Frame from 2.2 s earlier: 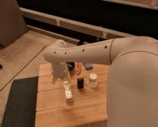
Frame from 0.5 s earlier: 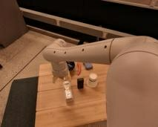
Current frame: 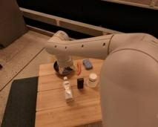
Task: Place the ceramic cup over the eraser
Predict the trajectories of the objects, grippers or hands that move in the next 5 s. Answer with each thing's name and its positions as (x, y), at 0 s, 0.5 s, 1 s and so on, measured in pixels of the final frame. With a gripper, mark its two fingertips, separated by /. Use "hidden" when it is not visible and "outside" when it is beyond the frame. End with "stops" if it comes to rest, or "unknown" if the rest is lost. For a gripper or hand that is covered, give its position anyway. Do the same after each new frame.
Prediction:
robot's right gripper: (62, 74)/(76, 70) (67, 65)/(81, 65) (69, 63)/(83, 64) (84, 64)/(98, 67) (88, 66)/(101, 71) (89, 70)/(101, 74) (86, 66)/(99, 71) (90, 70)/(102, 75) (88, 72)/(100, 77) (88, 76)/(98, 80) (92, 77)/(94, 77)

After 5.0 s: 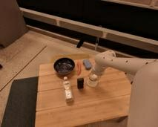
white ceramic cup: (93, 80) (92, 73) (90, 66) (83, 65) (77, 70) (79, 74) (81, 76) (81, 78) (82, 80) (82, 81) (82, 83)
robot's right gripper: (92, 77)/(94, 77) (93, 70)/(94, 70) (91, 62)/(92, 62) (83, 61)/(84, 61) (78, 67)/(79, 67) (81, 69)/(82, 70) (82, 73)/(83, 73) (82, 74)/(83, 75) (82, 75)/(83, 75) (82, 77)/(83, 78) (80, 79)/(86, 81)

